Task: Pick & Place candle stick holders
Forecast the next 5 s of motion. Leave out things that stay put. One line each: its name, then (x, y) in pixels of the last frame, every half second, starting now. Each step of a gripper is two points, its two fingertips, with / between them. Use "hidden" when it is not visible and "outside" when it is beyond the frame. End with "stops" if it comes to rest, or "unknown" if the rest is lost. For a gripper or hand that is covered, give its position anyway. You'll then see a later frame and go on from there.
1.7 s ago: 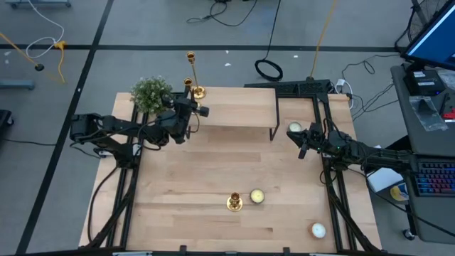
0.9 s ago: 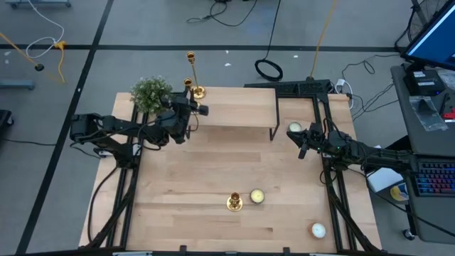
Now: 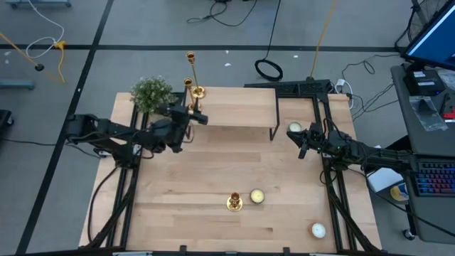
robot's left gripper: (185, 92)/(198, 96) (188, 117)/(200, 125) (200, 160)/(205, 174) (214, 182)/(215, 197) (228, 194)/(228, 208) (230, 196)/(230, 210) (234, 188)/(235, 201) (234, 186)/(236, 199) (232, 189)/(233, 202) (242, 191)/(243, 205) (243, 192)/(244, 206)

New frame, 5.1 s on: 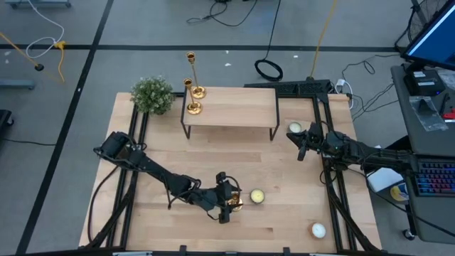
short gold candlestick holder: (235, 202) (235, 202) (235, 201) (235, 201) (237, 198) (229, 157) (220, 124) (217, 105) (221, 101) (227, 99) (231, 96)
robot's left gripper: (243, 191)/(244, 204) (243, 188)/(245, 201) (242, 186)/(244, 200) (240, 193)/(241, 198) (244, 194)/(244, 197) (232, 149)/(233, 150) (214, 103)/(216, 103) (212, 91)/(214, 91) (217, 88)/(219, 88) (234, 81)/(236, 81) (234, 82)/(236, 82)

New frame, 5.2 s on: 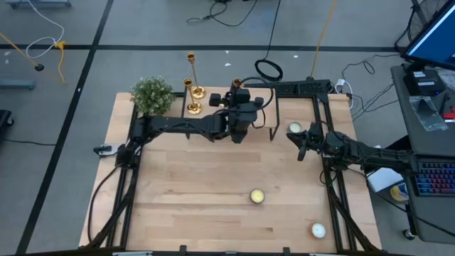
short gold candlestick holder: (229, 96) (228, 97) (227, 97) (226, 97) (224, 97) (222, 97) (220, 97) (218, 97) stops
robot's left gripper: (233, 80)/(235, 81) (231, 82)/(233, 82) (230, 82)/(231, 83) (228, 82)/(230, 83) (224, 83)/(226, 83) (221, 82)/(222, 82) (219, 82)/(221, 82) (216, 82)/(218, 82) stops

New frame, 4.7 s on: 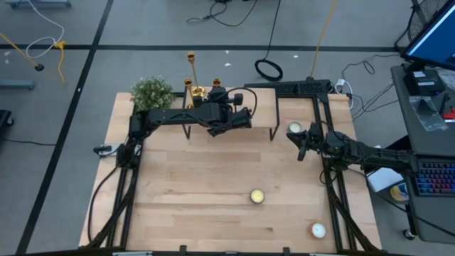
robot's left gripper: (215, 83)/(216, 83) (215, 83)/(216, 83) (214, 82)/(216, 82) (214, 83)/(216, 84) (217, 89)/(218, 89) (214, 89)/(220, 89) (213, 88)/(222, 89) (212, 88)/(223, 89) (209, 87)/(225, 88) (205, 80)/(223, 80) (227, 82)/(243, 85)

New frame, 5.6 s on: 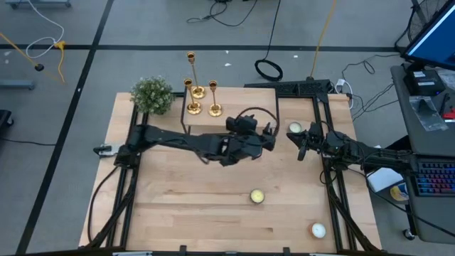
robot's left gripper: (254, 113)/(270, 120) (253, 105)/(262, 108) (248, 108)/(251, 109) (240, 110)/(241, 111) (238, 113)/(238, 113) (233, 112)/(233, 112) (230, 111)/(230, 112) (229, 110)/(229, 110) (225, 109)/(226, 109) (222, 108)/(222, 108) (220, 106)/(220, 106)

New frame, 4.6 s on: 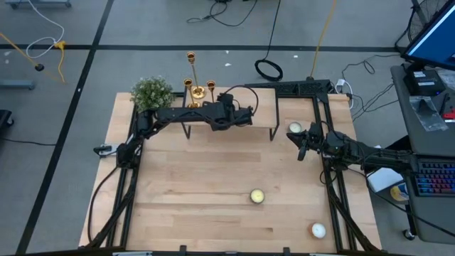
robot's left gripper: (221, 107)/(221, 107) (220, 105)/(220, 105) (217, 103)/(217, 103) (216, 101)/(216, 101) (215, 99)/(215, 99) (214, 97)/(215, 97) (214, 98)/(219, 100) (221, 103)/(232, 106) (256, 142)/(266, 148) (247, 169)/(258, 175) (230, 183)/(241, 190)

